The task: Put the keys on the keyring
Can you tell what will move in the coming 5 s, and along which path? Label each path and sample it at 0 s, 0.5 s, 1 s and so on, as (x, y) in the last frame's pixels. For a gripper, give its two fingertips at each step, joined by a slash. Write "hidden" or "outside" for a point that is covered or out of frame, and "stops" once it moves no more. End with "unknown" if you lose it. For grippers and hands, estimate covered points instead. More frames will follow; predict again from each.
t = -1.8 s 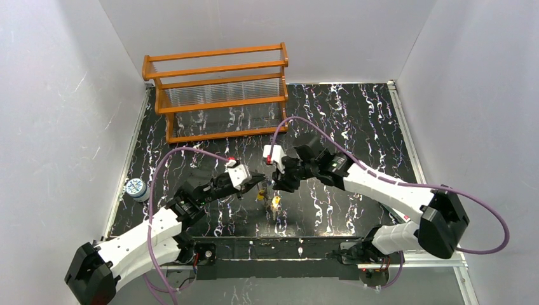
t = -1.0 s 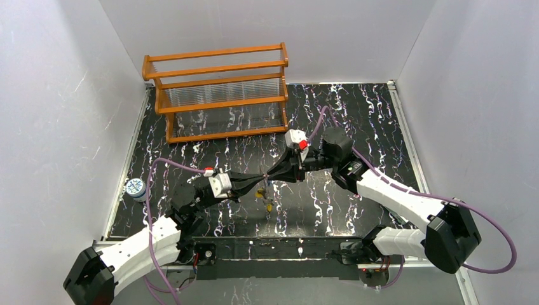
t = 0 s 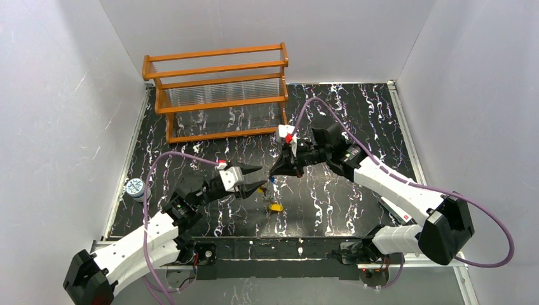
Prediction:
robot's left gripper: (262, 168)/(267, 179) (262, 178)/(264, 184) (266, 182)/(266, 186) (266, 183)/(267, 184) (265, 181)/(266, 182) stops
robot's right gripper: (269, 172)/(269, 172) (270, 181)/(270, 181) (267, 184)/(267, 184) (267, 184)/(267, 184) (270, 182)/(272, 172) (276, 174)/(275, 165) (274, 179)/(272, 172) (264, 179)/(264, 175) (266, 179)/(266, 173) (268, 177)/(268, 175) (269, 177)/(269, 177)

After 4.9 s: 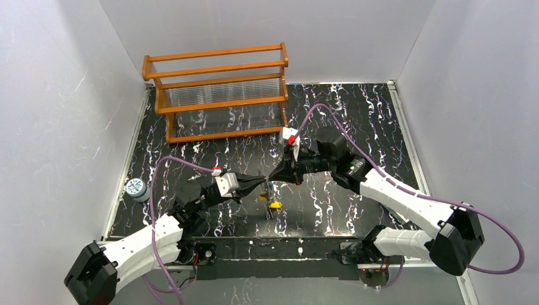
robot's right gripper: (268, 177)/(268, 177) (270, 178)/(270, 178) (271, 180)/(271, 180) (272, 184)/(272, 181) (270, 186)/(271, 180) (267, 181)/(268, 179) (267, 179)/(267, 179) (267, 180)/(267, 180) (266, 181)/(266, 181) (264, 181)/(264, 181) (265, 193)/(265, 185)

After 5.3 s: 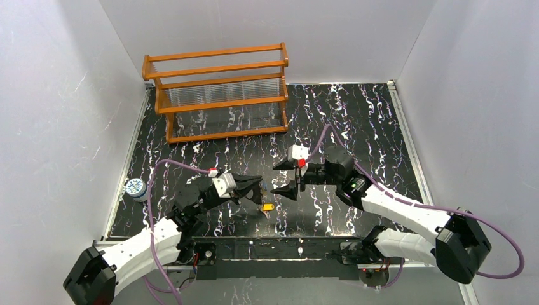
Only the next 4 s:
robot's left gripper: (262, 176)/(263, 178) (266, 169)/(267, 170) (251, 168)/(261, 179) (229, 158)/(252, 171) (196, 153)/(221, 155) (186, 159)/(209, 158) (191, 157)/(214, 158) stops
robot's right gripper: (270, 190)/(272, 169) (273, 190)/(279, 167) (278, 191)/(287, 170) (295, 169)/(310, 157) (324, 151)/(346, 147) (338, 157)/(360, 156) (349, 153)/(371, 154) stops

